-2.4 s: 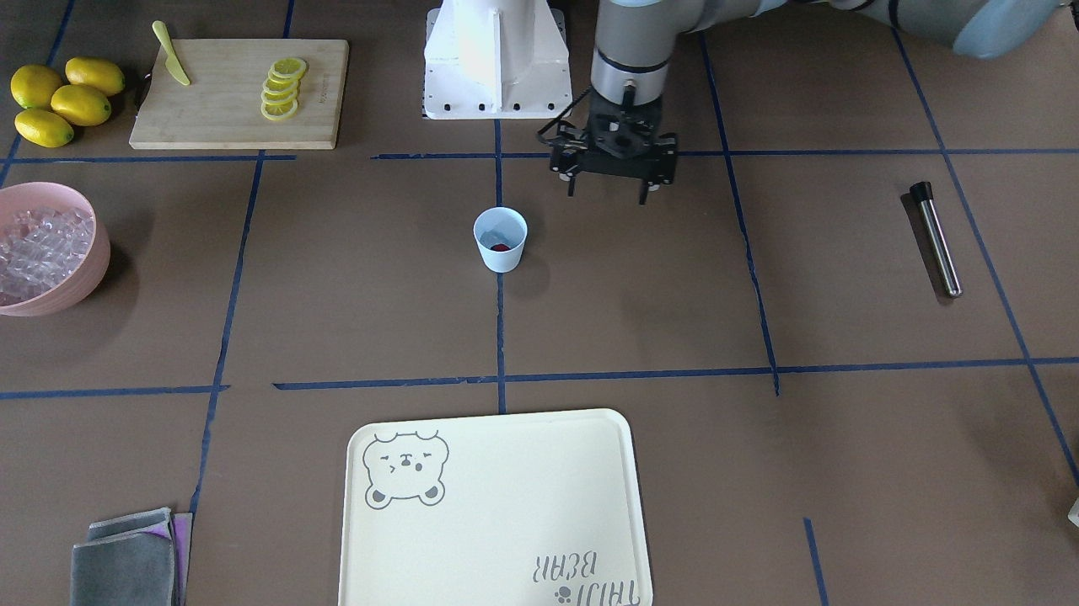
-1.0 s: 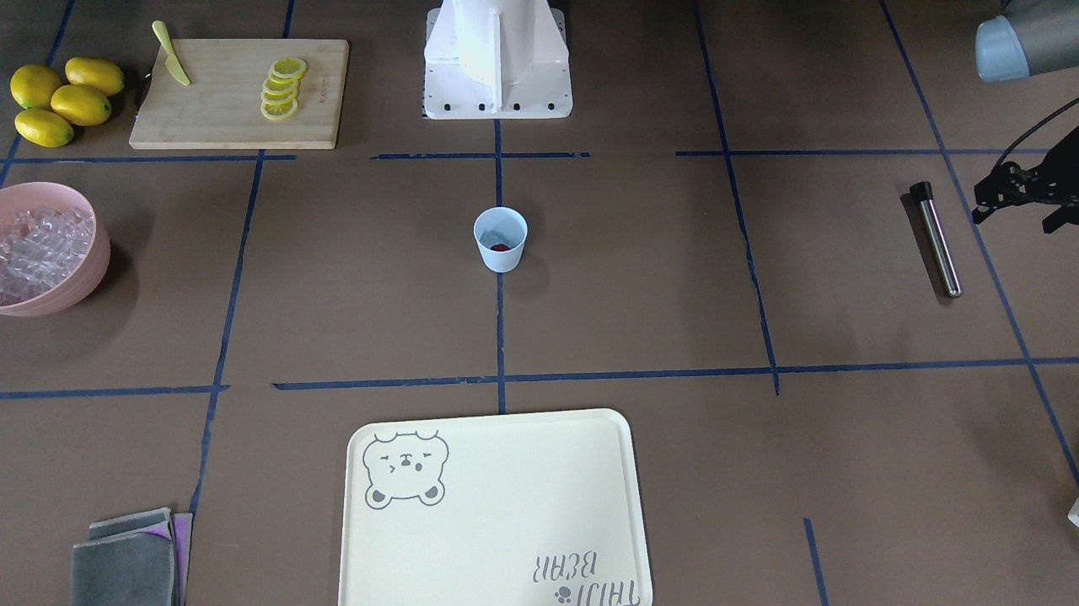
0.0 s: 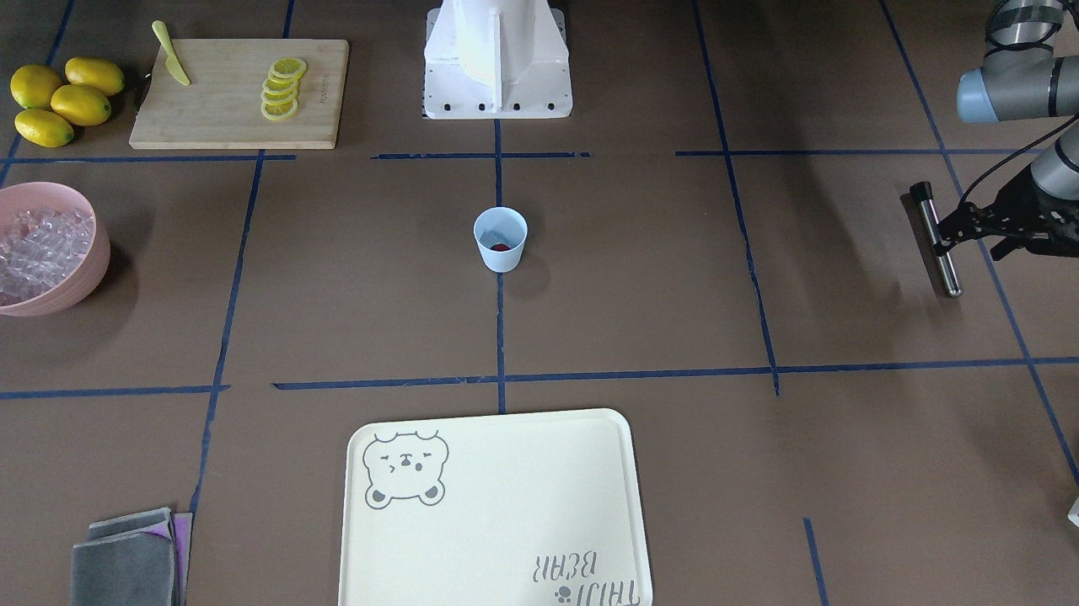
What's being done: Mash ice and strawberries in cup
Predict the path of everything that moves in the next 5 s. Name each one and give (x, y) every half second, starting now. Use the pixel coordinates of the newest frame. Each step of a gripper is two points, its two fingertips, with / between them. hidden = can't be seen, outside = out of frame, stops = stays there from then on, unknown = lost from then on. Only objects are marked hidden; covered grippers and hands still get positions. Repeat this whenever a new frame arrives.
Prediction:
steel muddler with black tip: (936, 239) (936, 239) (936, 239) (931, 241) (924, 243) (885, 243) (803, 240) (609, 215) (558, 205) (513, 197) (485, 188)
robot's left gripper: (991, 257)/(938, 252) (969, 257)/(918, 251) (965, 259)/(918, 254) (959, 260)/(921, 255) (941, 263)/(925, 261) (905, 264)/(889, 258) (806, 264)/(790, 248) (606, 230)/(593, 211) (495, 190)/(486, 173) (479, 187)/(471, 172) (473, 184)/(466, 169)

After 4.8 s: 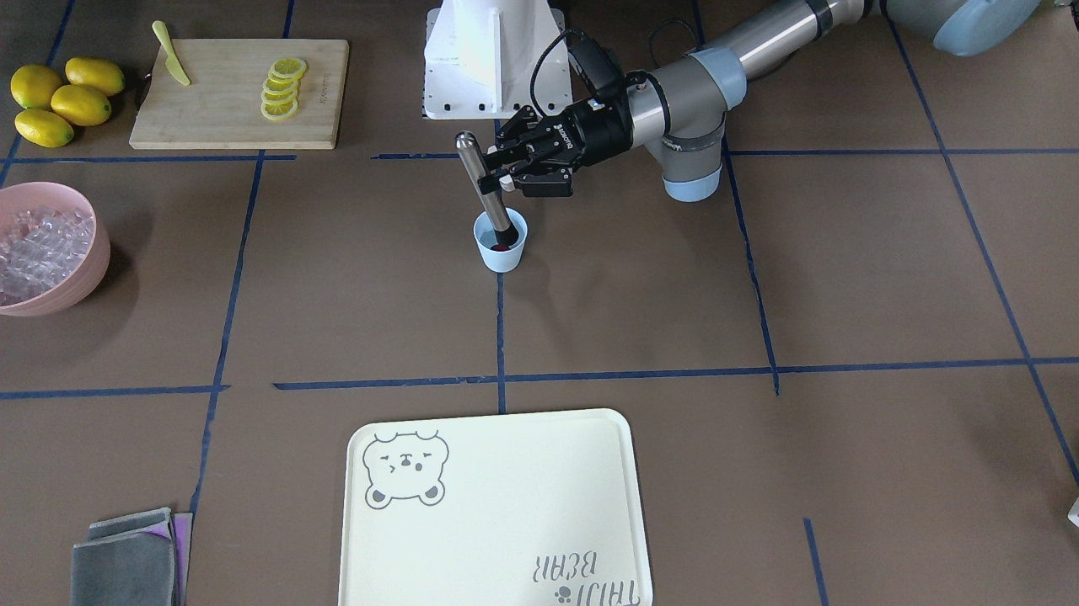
steel muddler with black tip: (487, 192) (483, 183) (482, 184) (482, 187) (483, 183) (484, 173) (554, 183) (661, 203) (768, 221) (871, 222) (974, 224)
robot's left gripper: (476, 187)/(469, 172) (471, 180)/(464, 165) (474, 188)/(467, 174) (474, 191)/(467, 176) (467, 181)/(459, 164) (461, 173)/(450, 156) (511, 203)/(496, 190) (615, 209)/(599, 199) (785, 233)/(764, 226) (937, 248)/(914, 244) (999, 248)/(978, 248)

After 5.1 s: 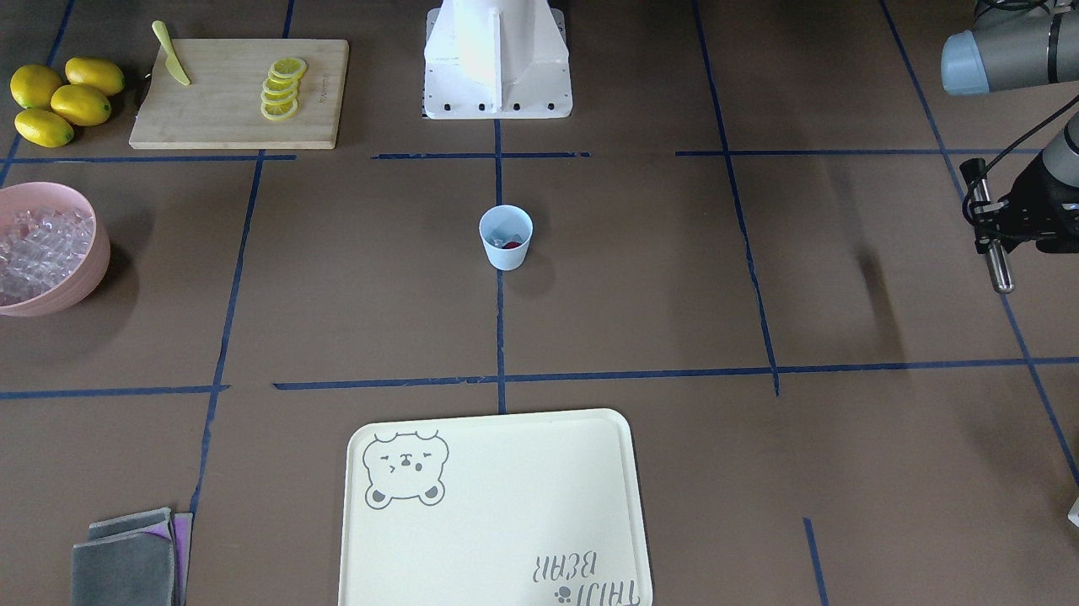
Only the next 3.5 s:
steel muddler with black tip: (988, 224) (986, 252) (974, 259) (960, 262) (951, 264) stops
robot's left gripper: (1001, 249)/(981, 249) (1003, 273)/(985, 275) (980, 279)/(958, 279) (975, 268)/(922, 265) (1046, 257)/(988, 245) outside outside outside

